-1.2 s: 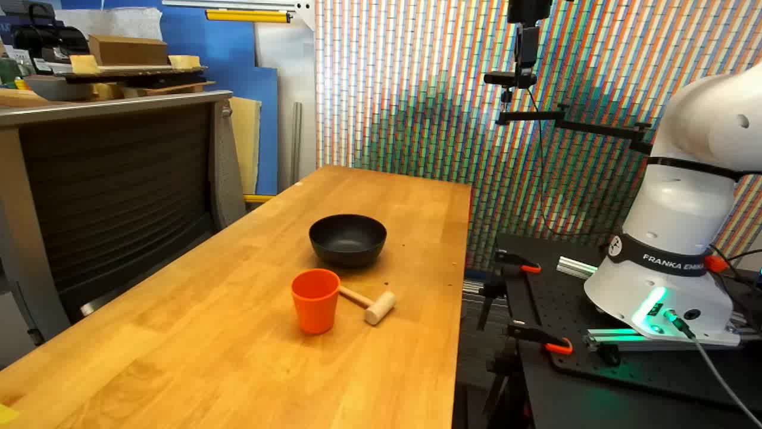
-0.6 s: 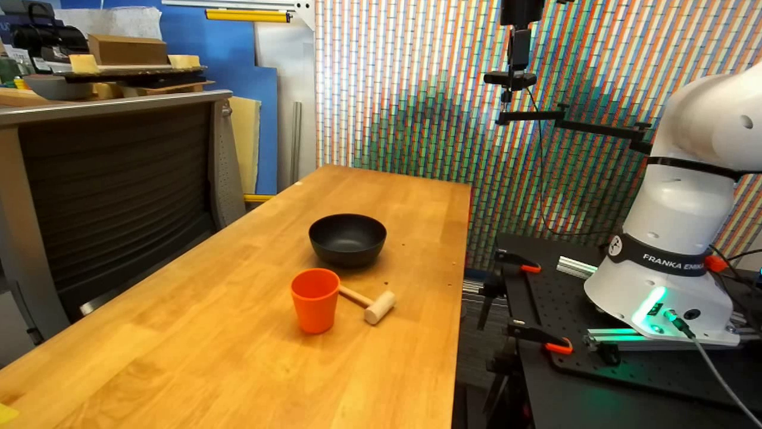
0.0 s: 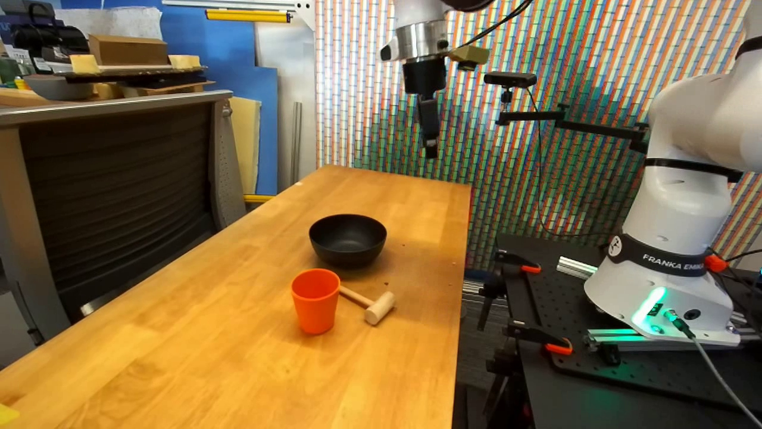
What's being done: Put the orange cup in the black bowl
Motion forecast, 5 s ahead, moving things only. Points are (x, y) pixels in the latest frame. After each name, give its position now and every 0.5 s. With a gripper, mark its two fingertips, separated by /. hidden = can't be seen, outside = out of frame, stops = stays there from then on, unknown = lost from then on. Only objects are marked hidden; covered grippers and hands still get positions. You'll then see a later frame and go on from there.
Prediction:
orange cup: (316, 300) (316, 300) (316, 300) (301, 296) (300, 282) (307, 235) (325, 186) (345, 201) (359, 232) (353, 231) (348, 230)
gripper: (427, 147)/(431, 159) (365, 205)/(373, 222) (314, 258)/(322, 280) (288, 276)/(291, 289) (300, 272)/(301, 273) (302, 221)/(302, 222) (324, 158)/(324, 159) (349, 195)/(349, 196) (361, 223)/(361, 224) (347, 217)/(347, 217) (353, 209)/(350, 215)

